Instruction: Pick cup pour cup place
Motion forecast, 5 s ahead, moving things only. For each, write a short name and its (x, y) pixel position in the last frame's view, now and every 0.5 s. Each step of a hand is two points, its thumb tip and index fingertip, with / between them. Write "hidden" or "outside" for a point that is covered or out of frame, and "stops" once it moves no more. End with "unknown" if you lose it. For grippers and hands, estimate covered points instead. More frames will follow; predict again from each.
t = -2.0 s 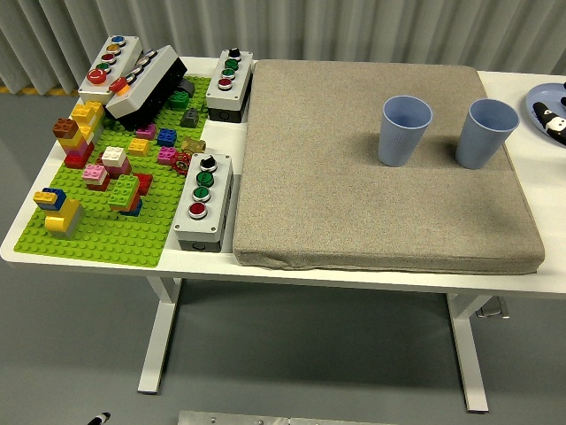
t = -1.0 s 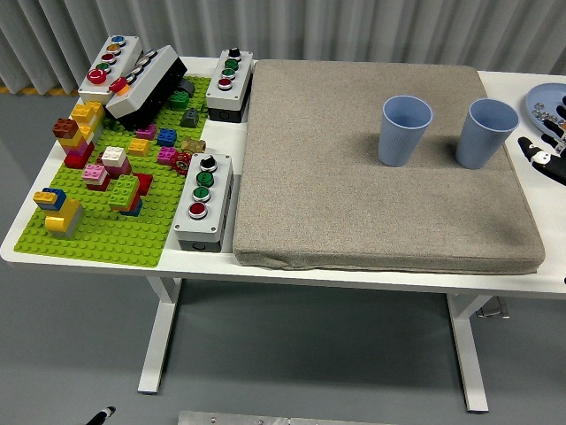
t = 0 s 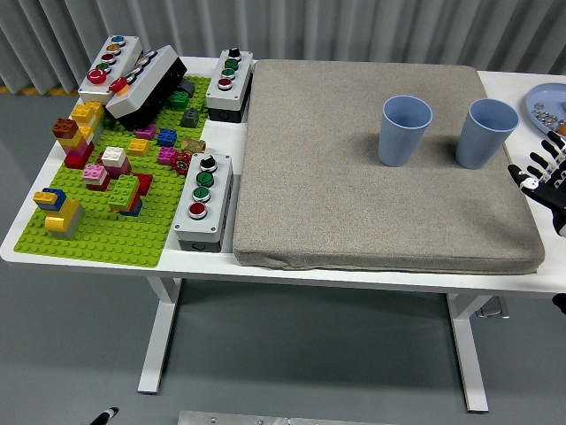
right robot hand: (511, 167)/(550, 134) (516, 164)/(554, 131) (510, 159)/(548, 127) (507, 157)/(545, 126) (504, 158)/(541, 128) (499, 154)/(535, 126) (498, 150)/(534, 123) (498, 148)/(533, 121) (497, 147)/(531, 121) (495, 149)/(529, 123) (493, 148)/(526, 123)

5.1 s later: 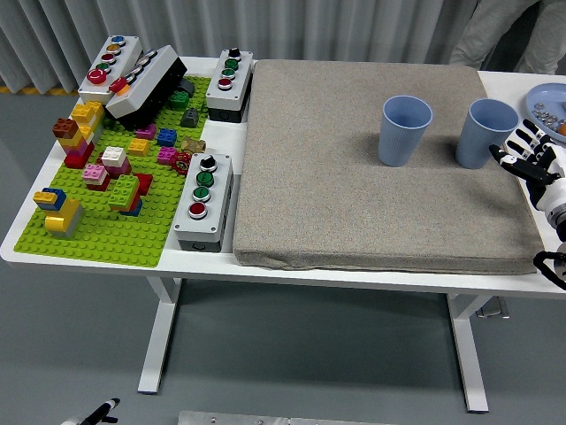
right robot hand: (493, 148)/(525, 122) (493, 144)/(526, 119) (496, 140)/(530, 115) (495, 141)/(528, 117) (494, 140)/(528, 116) (489, 139)/(522, 115) (485, 141)/(518, 117) (480, 141)/(513, 120) (476, 141)/(511, 121) stops
left robot hand: (119, 400)/(118, 420) (119, 398)/(119, 417) (120, 392)/(119, 412) stops
human hand: outside outside outside outside outside outside outside (392, 27)/(385, 48) (385, 40)/(375, 60) (415, 69)/(402, 92) (477, 96)/(458, 127)

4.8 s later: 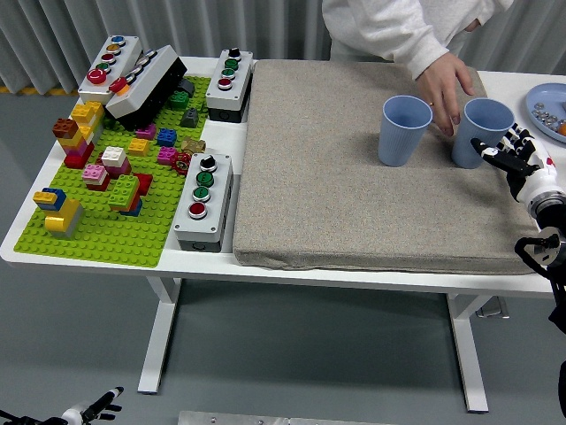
blue plastic cup: (481, 132) (480, 131) (482, 131) (484, 133) (483, 134) (484, 132) (488, 124) (483, 117) (475, 110) (473, 104) (470, 97)
right robot hand: (474, 141)/(509, 121) (471, 139)/(508, 120) (472, 138)/(508, 121) (472, 140)/(508, 125) (471, 142)/(507, 127) (471, 141)/(508, 124) (476, 134)/(513, 114) (471, 129)/(507, 105) (463, 125)/(499, 97) (462, 122)/(496, 88) (460, 117)/(492, 78)
left robot hand: (122, 390)/(121, 408) (122, 388)/(122, 407) (123, 386)/(122, 406) (122, 388)/(121, 407) (120, 391)/(119, 411) (118, 393)/(117, 413) (117, 392)/(116, 413) (116, 391)/(115, 412) (115, 391)/(114, 412) (114, 395)/(113, 415) (113, 396)/(112, 417)
human hand: (471, 93)/(458, 122) (485, 101)/(458, 135) (484, 102)/(458, 135) (479, 100)/(457, 130) (459, 84)/(443, 114) (407, 64)/(391, 89) (322, 58)/(305, 73) (317, 58)/(308, 71) (321, 59)/(309, 73) stops

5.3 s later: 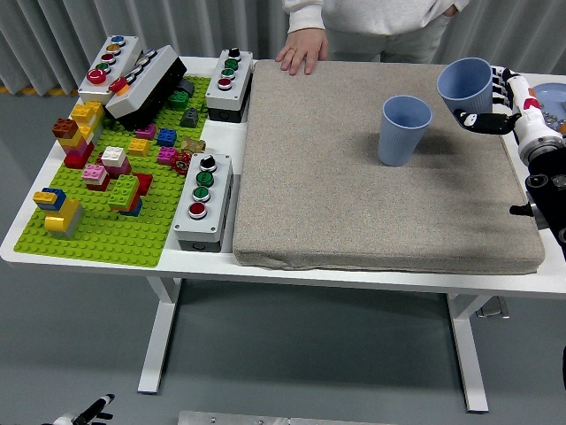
blue plastic cup: (466, 91) (459, 88) (457, 93) (457, 92) (457, 88) (454, 86) (451, 85) (449, 87) (447, 88) stops
right robot hand: (456, 112)/(487, 72) (449, 110)/(478, 66) (448, 117)/(473, 72) (448, 118)/(469, 70) (450, 113)/(465, 63) (446, 112)/(458, 61) (444, 112)/(453, 59) (442, 113)/(449, 61) (441, 114)/(445, 62) (440, 114)/(442, 61) (440, 114)/(440, 60)

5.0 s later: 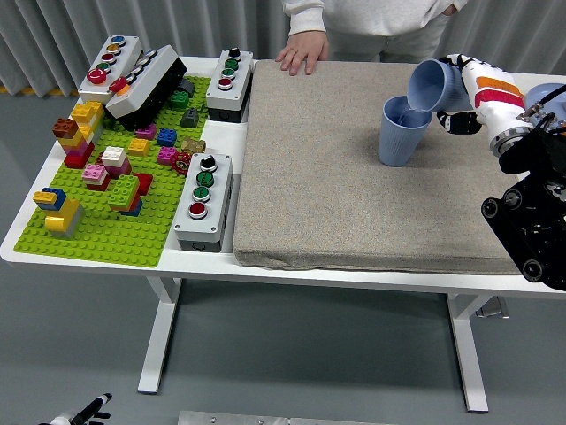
right robot hand: (440, 114)/(440, 60) (443, 111)/(441, 57) (443, 112)/(441, 58) (446, 111)/(442, 58) (449, 110)/(443, 57) (450, 110)/(443, 57) (448, 114)/(440, 62) stops

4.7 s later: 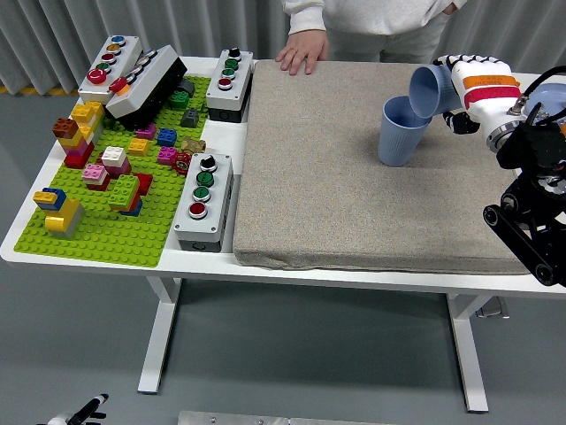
blue plastic cup: (444, 89) (445, 86) (457, 66) (461, 54) (472, 67) (483, 101) (490, 122) (497, 134) (495, 141) stops
right robot hand: (446, 114)/(434, 62) (446, 112)/(436, 59) (449, 93)/(462, 39) (448, 76)/(482, 36) (457, 84)/(498, 58) (470, 115)/(509, 94) (476, 134)/(515, 116) (483, 145)/(521, 129) stops
human hand: (324, 59)/(308, 73) (324, 59)/(308, 73) (322, 59)/(308, 73) (282, 34)/(273, 38) (269, 44)/(264, 46) (314, 46)/(309, 49) (412, 42)/(406, 39) (473, 64)/(467, 55) outside outside outside

